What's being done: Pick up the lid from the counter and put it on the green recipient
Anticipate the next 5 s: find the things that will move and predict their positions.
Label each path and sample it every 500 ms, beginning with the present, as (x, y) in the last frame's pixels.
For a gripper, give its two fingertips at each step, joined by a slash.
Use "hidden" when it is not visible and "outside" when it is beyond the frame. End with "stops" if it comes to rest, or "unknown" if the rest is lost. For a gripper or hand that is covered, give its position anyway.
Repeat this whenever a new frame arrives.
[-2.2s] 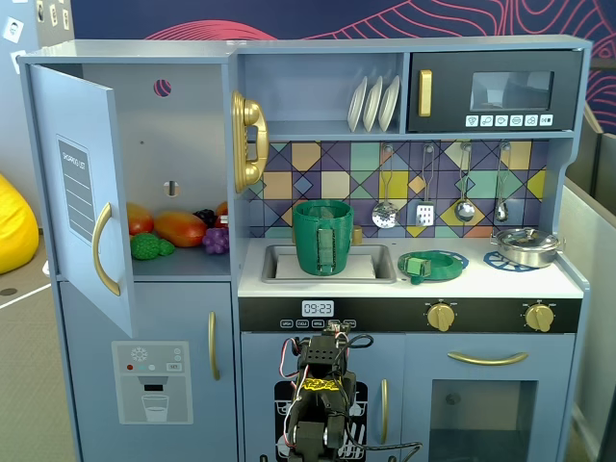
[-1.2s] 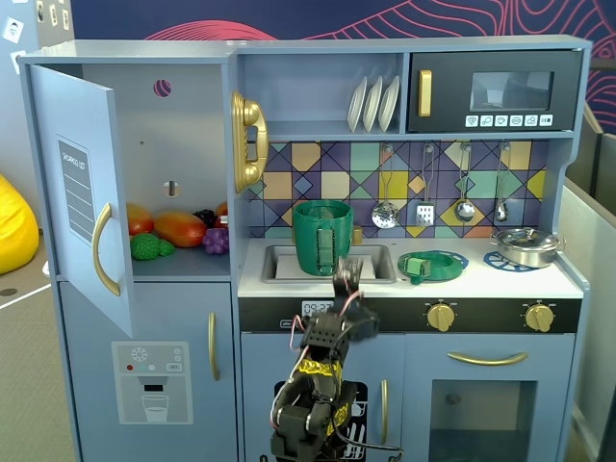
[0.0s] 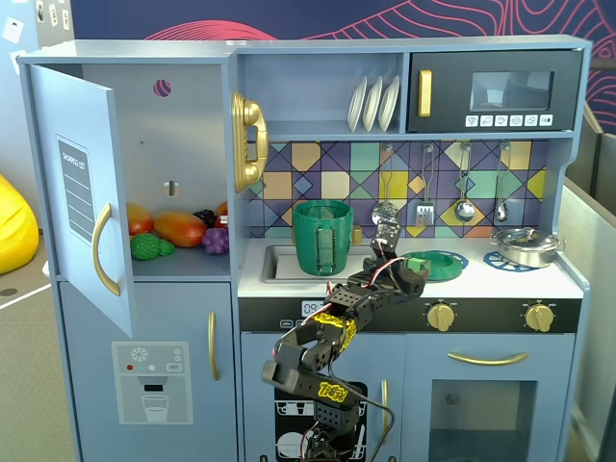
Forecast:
green round lid: (430, 266) (430, 266) (430, 266) (430, 266) (430, 264) (430, 253) (410, 230) (363, 190) (340, 183) (328, 190) (324, 196)
black robot gripper: (393, 261)/(422, 267) (398, 260)/(426, 266) (403, 261)/(431, 265) (408, 262)/(431, 266) (408, 261)/(427, 264) (407, 250)/(426, 254) (388, 228)/(408, 231) (344, 190)/(364, 191) (325, 182)/(345, 183) (317, 187)/(337, 188) (313, 193)/(334, 194)

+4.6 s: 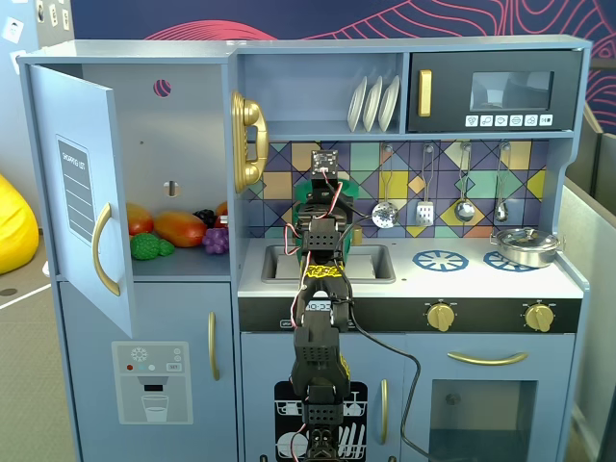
green round lid: (326, 192) (324, 197) (321, 204) (321, 208) stops
black robot gripper: (316, 189)/(336, 190) (313, 194)/(333, 195) (311, 201)/(331, 202) (310, 206)/(330, 207) (311, 207)/(332, 208) (310, 207)/(340, 209) (308, 207)/(340, 209) (309, 224)/(337, 226) (315, 260)/(336, 261) (322, 299)/(337, 300) (328, 331)/(336, 331)

